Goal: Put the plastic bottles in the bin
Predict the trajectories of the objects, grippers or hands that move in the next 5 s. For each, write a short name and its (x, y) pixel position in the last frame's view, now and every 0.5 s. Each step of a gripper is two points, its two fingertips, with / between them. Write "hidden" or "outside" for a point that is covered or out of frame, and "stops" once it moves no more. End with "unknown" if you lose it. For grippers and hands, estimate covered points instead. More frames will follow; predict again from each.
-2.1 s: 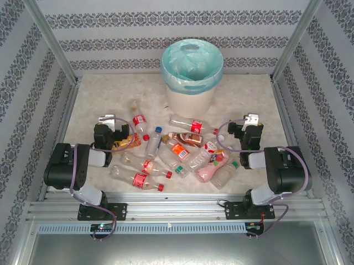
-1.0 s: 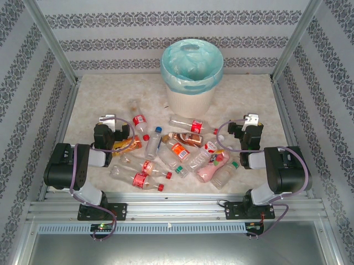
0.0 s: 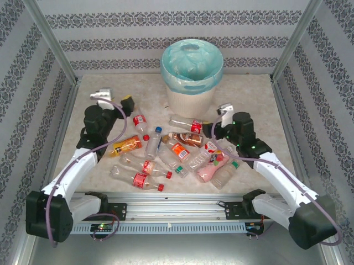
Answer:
clear bottle with green cap: (224, 176) (224, 176) (224, 176) (224, 176) (224, 176) (224, 176) (225, 176) (228, 176) (240, 161) (219, 91) (205, 46)
robot's left gripper: (114, 95)/(130, 96) (182, 120)/(193, 133) (209, 155)/(212, 174) (211, 157)/(214, 175) (211, 157)/(214, 175) (212, 158)/(215, 177) (212, 158)/(215, 177) (212, 157)/(215, 176) (216, 139)/(221, 159) (196, 63)/(211, 76) (171, 45)/(187, 51)
robot's right gripper: (205, 123)/(220, 118) (222, 144)/(237, 149) (238, 160)/(247, 169) (234, 161)/(242, 170) (234, 160)/(241, 168) (233, 160)/(240, 168) (234, 161)/(240, 167) (238, 161)/(243, 166) (250, 149)/(255, 154) (230, 76)/(237, 79) (211, 16)/(219, 16)

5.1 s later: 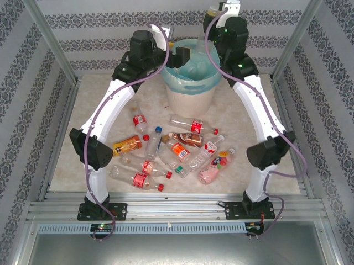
clear bottle with green cap: (204, 39) (196, 57) hidden hidden hidden hidden hidden hidden hidden hidden hidden
robot's left gripper: (173, 45)/(188, 50) (177, 59)/(191, 62) (177, 60)/(192, 63) (177, 60)/(191, 63) (176, 61)/(190, 64) (180, 70)/(195, 82) (213, 119)/(220, 138) (220, 143)/(223, 161) (220, 147)/(222, 164) (218, 149)/(219, 166) (218, 149)/(219, 166)
robot's right gripper: (211, 14)/(219, 15) (198, 39)/(204, 38) (197, 35)/(207, 34) (196, 34)/(208, 33) (196, 31)/(211, 30) (218, 73)/(232, 75) (237, 134)/(247, 139) (234, 151)/(242, 158) (231, 150)/(237, 156) (229, 150)/(235, 157) (228, 149)/(233, 156)

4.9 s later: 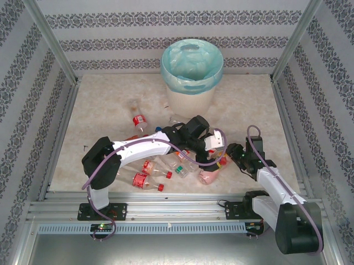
pink bottle with fruit label: (216, 167) (216, 167) (216, 168) (216, 168) (217, 168) (216, 131) (206, 78) (191, 44) (192, 59) (194, 67) (192, 74)
robot's left gripper: (218, 149)/(219, 166) (217, 149)/(219, 166) (217, 149)/(219, 166) (217, 148)/(219, 166) (217, 148)/(219, 166) (214, 112)/(222, 132) (180, 48)/(195, 57) (163, 47)/(179, 52) (165, 52)/(180, 57) (165, 55)/(180, 60) (166, 57)/(180, 61)
robot's right gripper: (228, 149)/(234, 156) (227, 148)/(234, 156) (226, 145)/(232, 152) (226, 145)/(231, 151) (227, 146)/(230, 150) (242, 114)/(246, 117) (218, 38)/(225, 39) (189, 6)/(196, 6) (190, 28)/(196, 27) (190, 36)/(199, 34) (189, 36)/(199, 34)

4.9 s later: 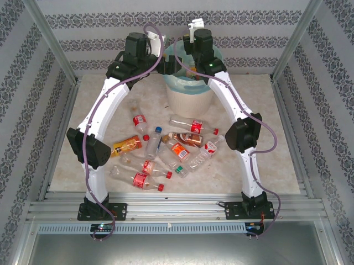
pink bottle with fruit label: (192, 72) (192, 81) (192, 84) hidden (192, 84) stops
robot's left gripper: (166, 57)/(180, 61) (165, 58)/(179, 61) (165, 66)/(179, 69) (193, 83)/(204, 93) (206, 121)/(213, 135) (189, 142)/(197, 156) (196, 141)/(204, 154) (205, 135)/(213, 149) stops
robot's right gripper: (189, 36)/(199, 34) (188, 41)/(198, 39) (194, 42)/(206, 41) (221, 95)/(233, 97) (230, 128)/(241, 131) (222, 141)/(232, 145) (223, 141)/(231, 147) (225, 139)/(233, 146) (224, 139)/(231, 144) (220, 138)/(226, 143) (218, 135)/(224, 140)

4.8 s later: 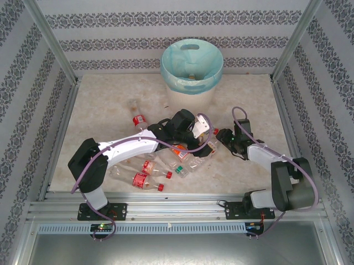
ribbed water bottle with red and white label: (203, 155) (203, 155) (209, 152) (219, 145) (223, 112) (207, 64) (196, 54) (200, 56) (199, 63) (197, 70) (196, 77)
robot's left gripper: (203, 135)/(211, 149) (203, 136)/(211, 149) (203, 136)/(211, 150) (204, 131)/(213, 145) (194, 84)/(206, 93) (174, 59)/(188, 63) (174, 61)/(188, 66) (175, 67)/(188, 71) (174, 73)/(187, 78) stops
robot's right gripper: (219, 135)/(225, 141) (218, 135)/(223, 140) (221, 133)/(225, 137) (238, 126)/(242, 129) (245, 84)/(251, 86) (223, 24)/(230, 24) (201, 17)/(209, 17) (202, 14)/(209, 13) (195, 38)/(202, 36) (200, 49)/(206, 47) (198, 58)/(204, 56)

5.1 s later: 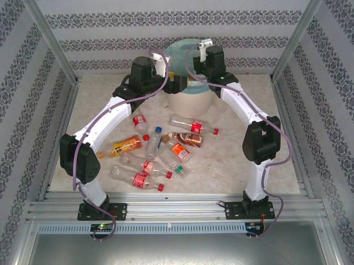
clear bottle with green neck: (171, 162) (171, 162) (171, 162) (171, 162) (171, 162) (171, 162) (171, 162) (172, 159) (175, 148) (184, 109) (193, 71)
robot's left gripper: (174, 75)/(187, 79) (174, 75)/(187, 79) (166, 73)/(180, 77) (145, 108)/(160, 112) (148, 129)/(161, 136) (156, 135)/(165, 149) (157, 135)/(166, 150) (157, 135)/(165, 150) (156, 134)/(165, 149) (150, 113)/(162, 128) (151, 89)/(166, 103)
robot's right gripper: (198, 58)/(204, 56) (198, 42)/(205, 40) (185, 52)/(193, 50) (173, 104)/(181, 98) (185, 168)/(192, 161) (186, 174)/(193, 166) (183, 179)/(190, 171) (179, 177)/(185, 170) (184, 171)/(188, 166) (186, 149)/(192, 145) (193, 87)/(200, 84)

